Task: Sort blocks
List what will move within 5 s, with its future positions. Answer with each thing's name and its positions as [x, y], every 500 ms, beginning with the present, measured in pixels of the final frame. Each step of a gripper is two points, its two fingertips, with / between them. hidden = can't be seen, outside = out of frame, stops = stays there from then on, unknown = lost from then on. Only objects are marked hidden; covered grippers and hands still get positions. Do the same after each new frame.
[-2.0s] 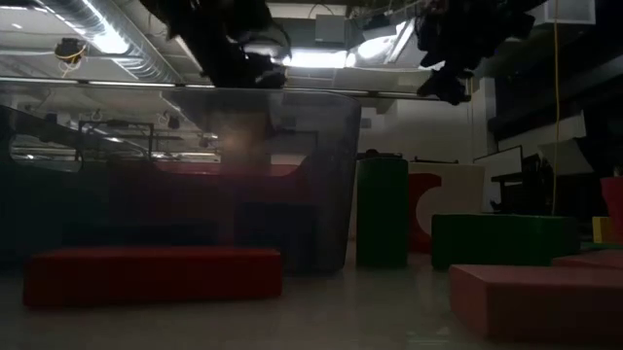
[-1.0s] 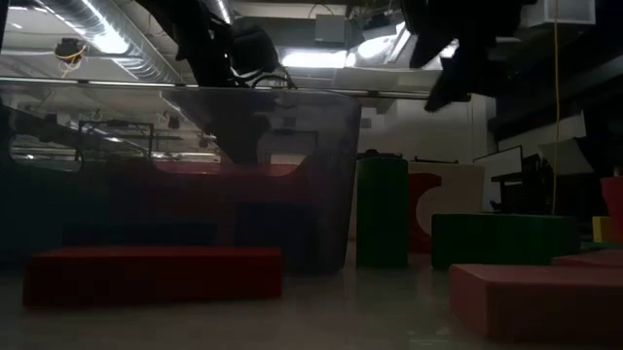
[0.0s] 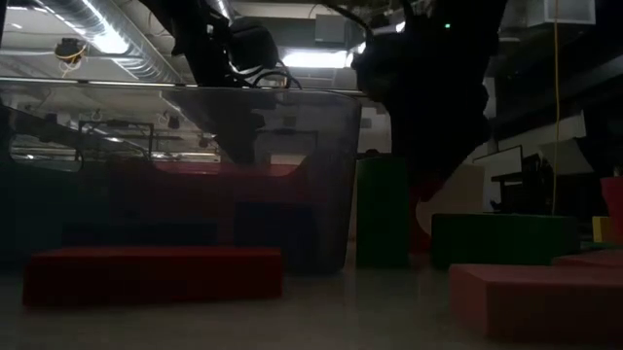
red arch block: [421, 213] [363, 163] [306, 114] [249, 64] hidden hidden hidden hidden hidden hidden hidden
robot's left gripper: [247, 169]/[252, 173] [241, 142]/[245, 145] [181, 83]/[181, 79] [71, 71]/[72, 52] outside outside outside outside outside outside outside
robot's right gripper: [396, 184]/[420, 193] [401, 186]/[414, 193] [353, 56]/[366, 70] [242, 48]/[259, 62] [238, 99]/[255, 109] [244, 110]/[263, 120] [222, 87]/[244, 102] [219, 51]/[234, 75] outside/[224, 25] outside outside/[231, 4]

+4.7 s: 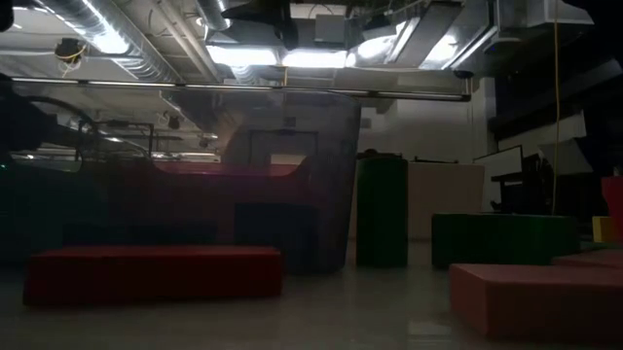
blue rectangular block: hidden hidden [91, 36] [162, 112] [172, 206] stops
blue cylinder block: hidden hidden hidden hidden hidden hidden hidden hidden hidden [301, 11] [238, 19]
large green rectangular block: [504, 243] [504, 243] [504, 243] [504, 243] [504, 243] [504, 243] [504, 243] [502, 244] [496, 246] stops
robot's left gripper: outside outside [113, 36]/[115, 25] [165, 106]/[165, 90] [165, 132]/[156, 117] [130, 97]/[117, 78] [110, 92]/[92, 71] outside outside outside outside
robot's right gripper: outside/[223, 4] outside/[256, 2] [357, 56]/[365, 70] [411, 66]/[419, 77] [455, 68]/[475, 79] [539, 165]/[560, 164] [549, 235]/[571, 231] [559, 253]/[570, 252] [476, 97]/[491, 110] outside outside/[236, 34]

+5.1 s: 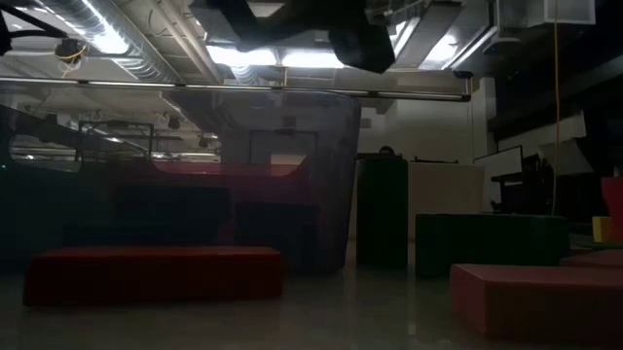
blue cylinder block: [234, 21] [209, 237] [216, 243] stops
robot's right gripper: outside/[236, 37] [202, 19]/[245, 74] [200, 22]/[243, 79] [200, 20]/[243, 78] [200, 20]/[243, 78] [200, 20]/[243, 78] [200, 19]/[243, 78] [203, 30]/[244, 82] [208, 41]/[244, 85] [212, 48]/[247, 90] [212, 47]/[247, 90]

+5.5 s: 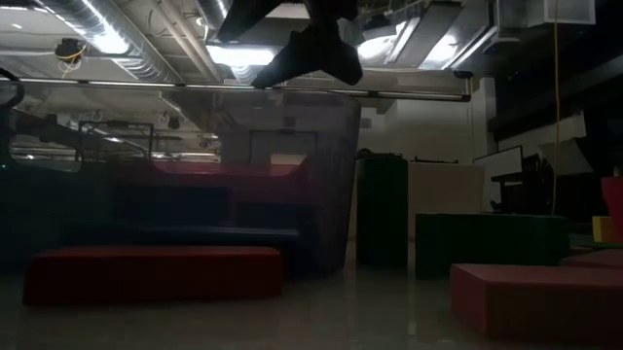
robot's left gripper: outside outside [80, 67]/[88, 46] [117, 102]/[130, 92] [117, 109]/[133, 99] [119, 108]/[135, 97] stops
robot's right gripper: [222, 36]/[254, 79] [270, 16]/[294, 54] [399, 13]/[409, 55] [556, 63]/[553, 101] [599, 147]/[589, 169] [605, 237]/[592, 239] [586, 260]/[581, 256] [571, 257]/[570, 256] [575, 261]/[572, 257] [547, 244]/[553, 242] [525, 235]/[540, 237]

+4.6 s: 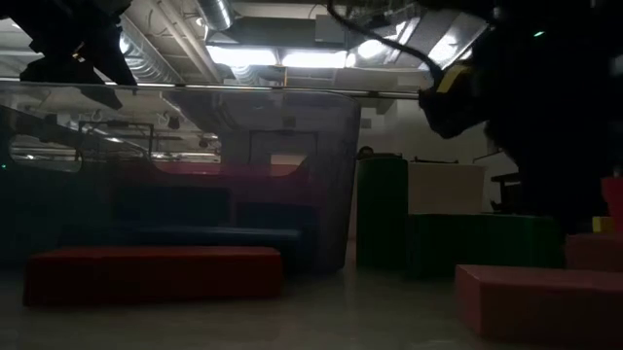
slim green block: hidden hidden hidden hidden [492, 199] [325, 52] [181, 38] [128, 101] hidden hidden hidden
robot's left gripper: [123, 106]/[139, 94] [123, 106]/[139, 94] [123, 106]/[138, 94] [123, 106]/[138, 94] [122, 106]/[137, 95] [107, 94]/[113, 79] [113, 69]/[118, 50] [116, 65]/[122, 46] [134, 63]/[145, 47] [165, 59]/[179, 44] [211, 102]/[227, 90]
robot's right gripper: [540, 244]/[548, 240] [503, 224]/[519, 229] [459, 206]/[480, 217] [460, 254]/[481, 256] [459, 203]/[472, 206] [324, 35]/[342, 52] outside/[150, 13] [120, 85]/[135, 103] [125, 73]/[150, 107] [190, 6]/[199, 41] [305, 34]/[313, 56]

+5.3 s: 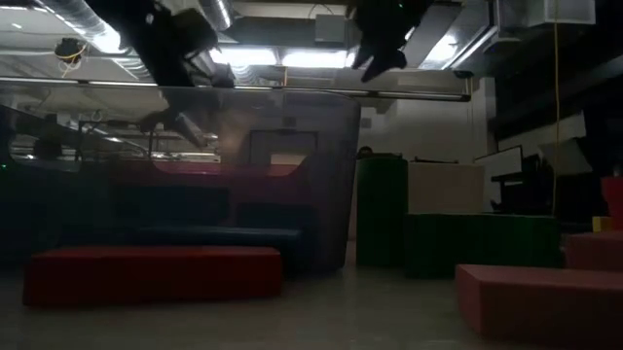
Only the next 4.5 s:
robot's left gripper: [203, 148]/[221, 139] [179, 186]/[198, 179] [168, 212]/[188, 207] [169, 213]/[189, 208] [169, 213]/[189, 208] [168, 220]/[188, 215] [171, 222]/[180, 220] [184, 201]/[192, 198] [215, 153]/[222, 147] [217, 144]/[223, 132]
robot's right gripper: [356, 61]/[365, 74] [367, 73]/[374, 83] [366, 73]/[374, 83] [366, 73]/[374, 83] [366, 73]/[374, 83] [366, 74]/[374, 83] [368, 75]/[376, 84] [412, 71]/[417, 83] [436, 156]/[443, 159] [442, 192]/[442, 187]

